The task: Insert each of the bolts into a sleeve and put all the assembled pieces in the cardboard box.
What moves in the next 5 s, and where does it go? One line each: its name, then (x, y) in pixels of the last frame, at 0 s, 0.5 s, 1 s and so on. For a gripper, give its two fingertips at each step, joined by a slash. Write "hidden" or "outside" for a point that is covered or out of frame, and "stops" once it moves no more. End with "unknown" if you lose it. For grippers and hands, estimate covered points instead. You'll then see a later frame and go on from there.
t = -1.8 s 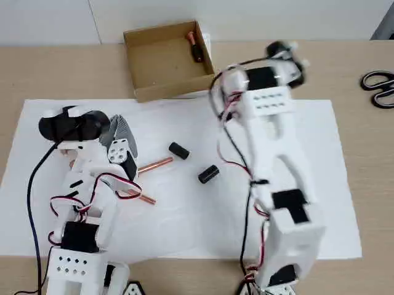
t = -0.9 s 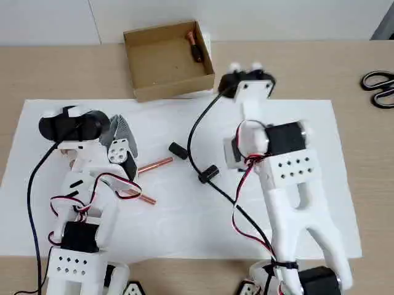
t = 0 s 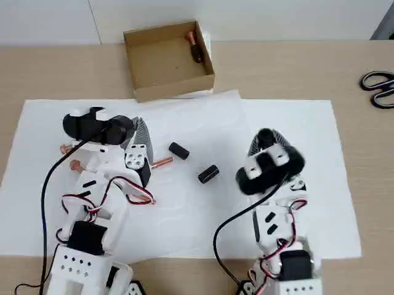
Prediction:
black sleeve: (266, 138) (253, 136) (249, 143) stops
left gripper: (137, 117)/(141, 118) (90, 111)/(95, 110) (92, 120)/(98, 120) (111, 139)/(118, 140) (122, 140)/(128, 140) (125, 141)/(130, 138) (120, 145)/(129, 152) (122, 149)/(134, 169) (135, 156)/(144, 179) (141, 159)/(149, 177) (144, 163)/(149, 176)
right gripper: (258, 133)/(274, 130) (244, 132)/(260, 126) (241, 141)/(256, 135) stops

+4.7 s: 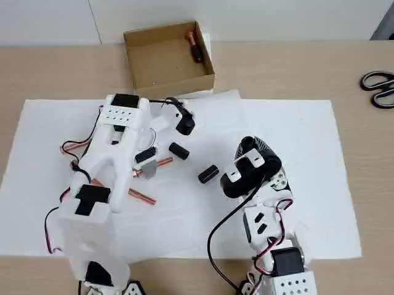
copper bolt: (152, 167) (152, 167) (151, 154) (141, 155) (149, 165) (154, 174) (155, 177) stops
left gripper: (142, 160)/(150, 179) (146, 165)/(149, 174) (143, 154)/(146, 162) (131, 153)/(132, 161) (134, 160)/(134, 171) (148, 139)/(156, 149) (149, 138)/(161, 140) (130, 146)/(141, 143) (106, 146)/(116, 143) (91, 148)/(96, 136) (73, 150)/(74, 134)

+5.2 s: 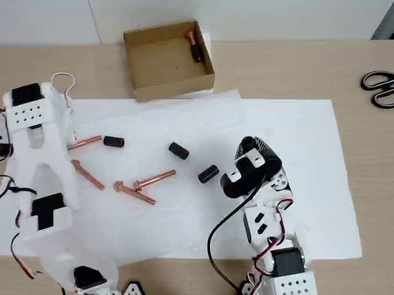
black sleeve: (248, 145) (248, 145) (248, 145) (248, 145) (248, 145) (248, 145) (248, 145) (245, 146) (230, 149) (218, 151) (198, 153)
copper bolt: (81, 144) (81, 144) (81, 144) (81, 144) (81, 144) (77, 141) (71, 109) (94, 73) (101, 80) (118, 93) (144, 85)
left gripper: (65, 151)/(65, 135) (69, 154)/(68, 139) (74, 153)/(73, 137) (82, 151)/(79, 137) (84, 148)/(81, 140) (81, 144)/(80, 136) (76, 113)/(76, 105) (99, 82)/(105, 74) (111, 95)/(120, 92) (124, 99)/(138, 97) (148, 92)/(165, 88)
right gripper: (240, 143)/(255, 137) (240, 143)/(255, 137) (240, 143)/(255, 137) (240, 143)/(255, 137) (240, 143)/(255, 137) (240, 143)/(255, 137) (240, 143)/(255, 137) (237, 144)/(252, 138) (221, 147)/(236, 140) (209, 150)/(224, 141) (188, 152)/(202, 141)

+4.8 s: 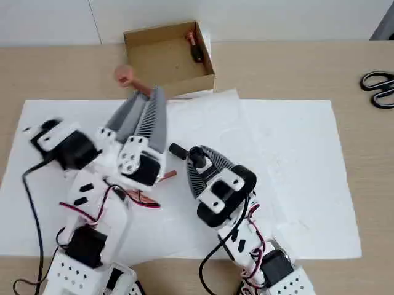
black sleeve: (198, 157) (198, 147) (206, 143) (209, 141) (207, 143) (207, 144) (206, 144) (205, 145) (204, 145) (206, 146) (209, 146)
copper bolt: (137, 85) (155, 85) (166, 107) (178, 123) (189, 128) (193, 131) (194, 133) (195, 136) (196, 139) (200, 141) (205, 143)
left gripper: (140, 91)/(158, 87) (159, 93)/(177, 90) (168, 115)/(184, 114) (179, 129)/(194, 130) (187, 131)/(203, 133) (189, 133)/(205, 134) (188, 134)/(207, 136) (187, 135)/(209, 140) (186, 136)/(211, 144) (167, 127)/(188, 134) (136, 111)/(147, 114)
right gripper: (188, 156)/(202, 146) (188, 147)/(203, 135) (196, 142)/(211, 131) (199, 141)/(214, 130) (197, 143)/(210, 132) (197, 144)/(209, 133) (196, 144)/(209, 133) (195, 145)/(208, 133) (193, 146)/(207, 134) (194, 145)/(208, 133) (196, 144)/(211, 132)

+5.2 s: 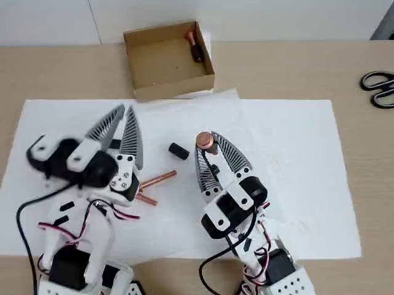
left gripper: (123, 104)/(131, 106) (111, 117)/(117, 118) (101, 126)/(105, 126) (99, 123)/(103, 123) stops
right gripper: (197, 143)/(212, 132) (211, 110)/(226, 101) (215, 78)/(228, 72) (181, 58)/(192, 52) (175, 57)/(185, 49) (175, 60)/(189, 49) (174, 63)/(192, 49) (165, 60)/(185, 39) (157, 56)/(180, 30) (173, 69)/(200, 44) (204, 122)/(229, 102)

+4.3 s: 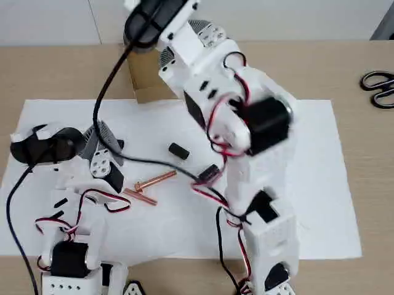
right gripper: (161, 48)/(188, 20) (192, 101)/(218, 78) (222, 154)/(247, 137) (249, 169)/(280, 160) (249, 166)/(277, 167) (238, 161)/(262, 167) (220, 154)/(239, 158) (215, 147)/(233, 161) (202, 159)/(217, 176) (201, 164)/(213, 179) (203, 166)/(212, 179)

